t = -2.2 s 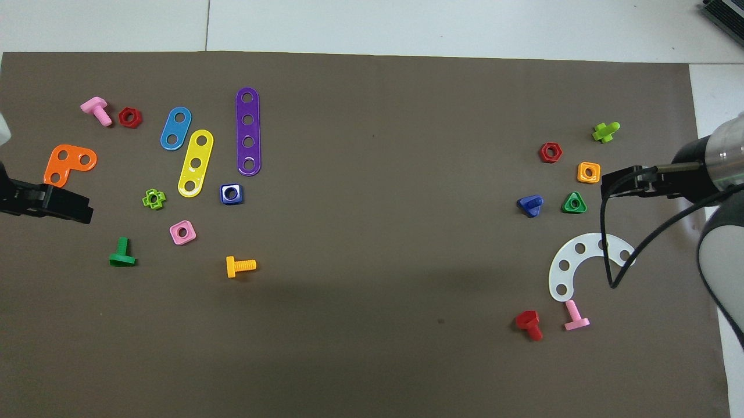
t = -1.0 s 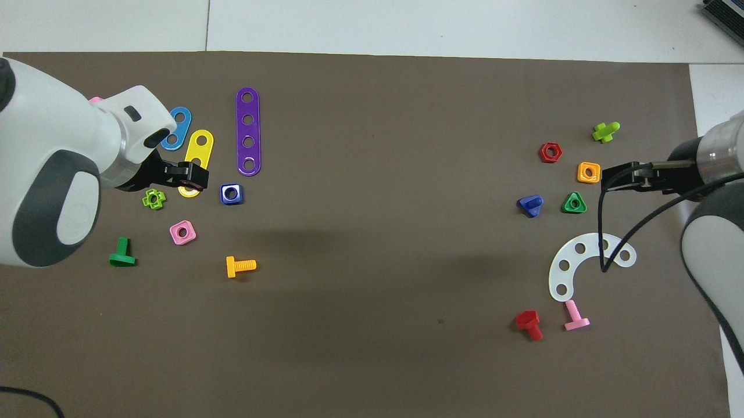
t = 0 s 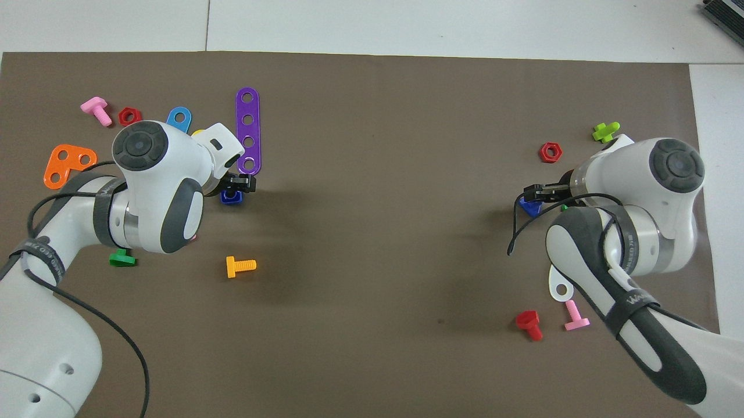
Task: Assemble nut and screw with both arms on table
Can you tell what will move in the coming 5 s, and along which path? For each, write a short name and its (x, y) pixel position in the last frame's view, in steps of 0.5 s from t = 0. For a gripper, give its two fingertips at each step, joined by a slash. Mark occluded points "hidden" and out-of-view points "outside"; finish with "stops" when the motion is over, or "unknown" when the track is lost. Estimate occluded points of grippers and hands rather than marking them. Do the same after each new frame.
blue square nut: (231, 194) (231, 194) (231, 193) (233, 182) (235, 157) (237, 144) (250, 144) (272, 152) (325, 169) (371, 187) hidden
blue triangular-head screw: (530, 206) (531, 206) (529, 207) (498, 205) (437, 208) (396, 216) hidden (382, 230) stops
robot's left gripper: (246, 184)/(212, 183) (242, 191)/(213, 191) (238, 193)/(218, 193) (239, 181)/(219, 181) (248, 153)/(227, 154) (247, 142)/(225, 144) (266, 146)/(245, 149) (282, 151)/(260, 154) (338, 164)/(316, 169) (382, 193)/(361, 199) (387, 215)/(367, 220)
robot's right gripper: (565, 196)/(530, 197) (549, 200)/(521, 201) (538, 202)/(530, 202) (510, 196)/(502, 196) (441, 197)/(432, 196) (396, 207)/(387, 206) (388, 222)/(380, 221) (403, 221)/(374, 216) (515, 194)/(466, 188) (621, 187)/(567, 187) (654, 180)/(594, 182)

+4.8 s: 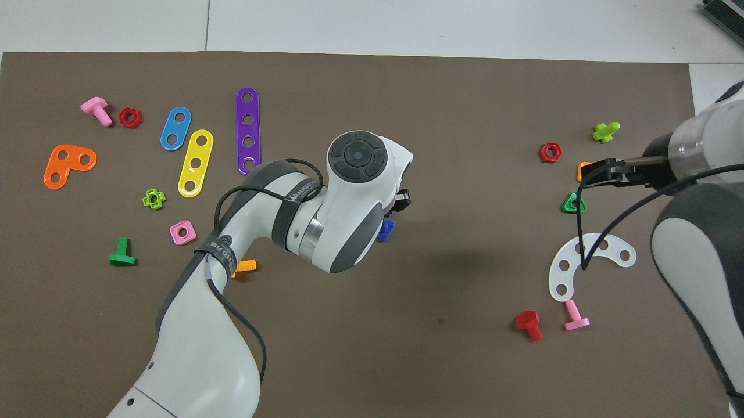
robot's left gripper: (385, 210)/(365, 214) (390, 217)/(370, 222) (394, 217)/(373, 223) (393, 217)/(373, 223) (392, 224)/(372, 230) (394, 226)/(374, 232) (394, 224)/(374, 230) (399, 222)/(369, 231) (376, 194)/(334, 208) (205, 138)/(156, 148) (113, 171)/(49, 174)

